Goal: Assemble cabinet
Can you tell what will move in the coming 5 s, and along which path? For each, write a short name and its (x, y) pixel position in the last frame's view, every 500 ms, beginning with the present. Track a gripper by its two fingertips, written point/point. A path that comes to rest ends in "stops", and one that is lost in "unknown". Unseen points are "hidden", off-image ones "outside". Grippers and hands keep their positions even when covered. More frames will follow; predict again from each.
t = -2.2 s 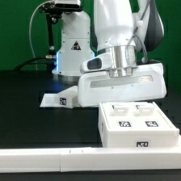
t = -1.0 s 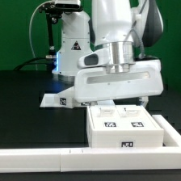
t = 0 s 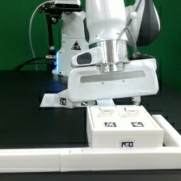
white cabinet body with doors: (124, 127) (126, 127) (126, 127) (135, 120) (139, 115) (139, 112) (140, 110) (138, 108) (141, 110) (141, 113) (139, 115)
gripper: (99, 121)/(130, 118) (110, 120)/(120, 119) (110, 120)/(120, 119) (116, 104)/(126, 103) (125, 91)/(135, 89) (128, 78)/(139, 77) (129, 77)/(140, 76) (129, 71)/(140, 69) (135, 73)/(147, 72) (133, 75)/(149, 73) (121, 75)/(164, 70)

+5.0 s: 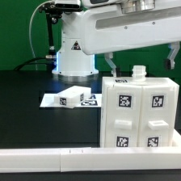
gripper: (121, 75)/(164, 70) (108, 55)/(151, 51) (105, 56)/(146, 52) (65, 62)/(102, 62) (61, 70)/(97, 70) (53, 76)/(85, 76) (53, 77)/(83, 79) (52, 83)/(79, 86) (52, 85)/(79, 89) (51, 93)/(77, 98) (53, 95)/(77, 101)

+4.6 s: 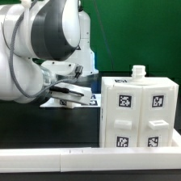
white rectangular cabinet top: (73, 97) (73, 97) (73, 97) (72, 95) (66, 87) (61, 78) (54, 75) (48, 80) (44, 83) (22, 96) (22, 107)
gripper: (51, 93)/(77, 98) (53, 96)/(77, 102) (54, 96)/(78, 102) (58, 97)/(75, 101) (58, 91)/(75, 94) (55, 62)/(75, 61) (38, 58)/(62, 54) (31, 67)/(56, 63) (29, 63)/(58, 61) (8, 74)/(37, 76) (16, 87)/(45, 90)

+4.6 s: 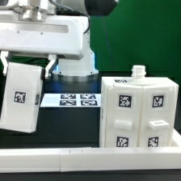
white rectangular cabinet top: (22, 98) (22, 109) (23, 121) (23, 133) (23, 133) (23, 133) (23, 133) (23, 133) (24, 125) (48, 85) (80, 49)
gripper: (12, 75)/(40, 78) (15, 93)/(43, 96) (11, 96)/(48, 99) (17, 98)/(56, 100) (28, 103)/(67, 98) (3, 115)/(44, 112) (0, 126)/(41, 123) (2, 135)/(42, 133) (8, 135)/(36, 133) (23, 90)/(55, 87) (88, 40)/(123, 36)

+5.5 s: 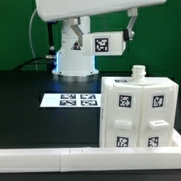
white cabinet body with doors: (139, 115) (139, 115) (139, 115) (140, 115) (142, 115) (144, 114) (145, 114) (144, 115) stops
white rectangular cabinet top: (104, 44) (121, 51) (138, 58) (141, 65) (141, 67) (145, 66) (147, 66) (144, 67) stops
gripper: (89, 45)/(123, 40) (120, 52)/(154, 48) (122, 59)/(157, 56) (124, 69)/(159, 66) (125, 70)/(160, 67) (128, 69)/(159, 69) (132, 71)/(161, 70) (126, 72)/(164, 71) (120, 52)/(165, 50) (121, 55)/(166, 56) (128, 63)/(173, 67)

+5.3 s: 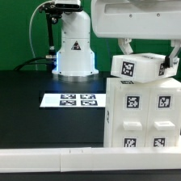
white rectangular cabinet top: (145, 68) (147, 67) (150, 66) (146, 68) (144, 67) (143, 66) (141, 66) stops
gripper: (135, 64)/(166, 66) (138, 62)/(162, 68) (150, 63)/(160, 68) (152, 63)/(149, 70) (152, 62)/(152, 72) (142, 49)/(170, 50) (138, 48)/outside (137, 50)/outside (149, 54)/(179, 46) (153, 60)/(162, 52) (143, 72)/(151, 62)

